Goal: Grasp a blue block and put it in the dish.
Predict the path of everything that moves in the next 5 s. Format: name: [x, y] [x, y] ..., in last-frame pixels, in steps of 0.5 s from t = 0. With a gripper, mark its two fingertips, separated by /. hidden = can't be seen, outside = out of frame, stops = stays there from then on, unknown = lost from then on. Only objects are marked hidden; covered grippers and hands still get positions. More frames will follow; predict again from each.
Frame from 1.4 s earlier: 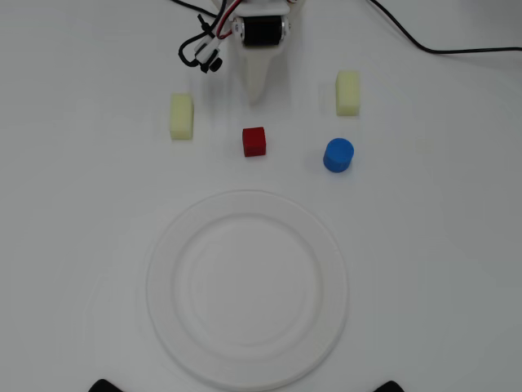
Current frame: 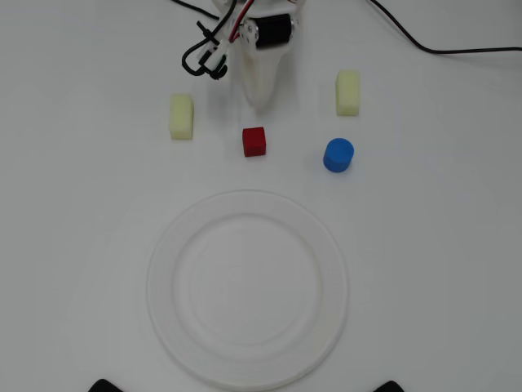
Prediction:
blue cylindrical block: [338, 155] [338, 155] [338, 155] [338, 155] [339, 156] [330, 154] [247, 180] [228, 224] [231, 254] [235, 262] [235, 262]
gripper: [251, 95]/[255, 100] [284, 77]/[305, 103] [325, 103]/[359, 135] [330, 130]/[366, 166] [329, 143]/[360, 173] [323, 144]/[331, 152] [249, 170]/[253, 177] [219, 237]/[220, 247] [239, 230]/[242, 249] [233, 204]/[242, 247] [224, 140]/[237, 193]

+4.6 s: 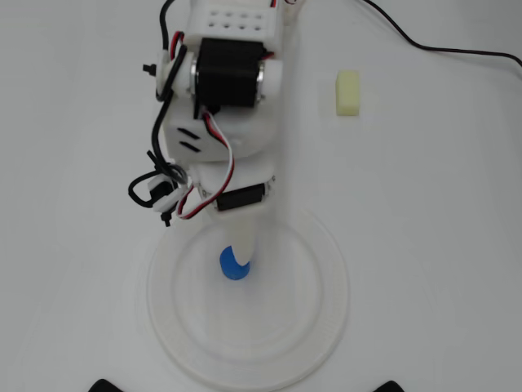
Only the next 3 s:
gripper: [231, 195]/[243, 245] [226, 117]/[238, 168] [244, 63]/[259, 99] [243, 88]/[254, 122] [250, 90]/[257, 107] [250, 88]/[250, 89] [250, 85]/[250, 85]

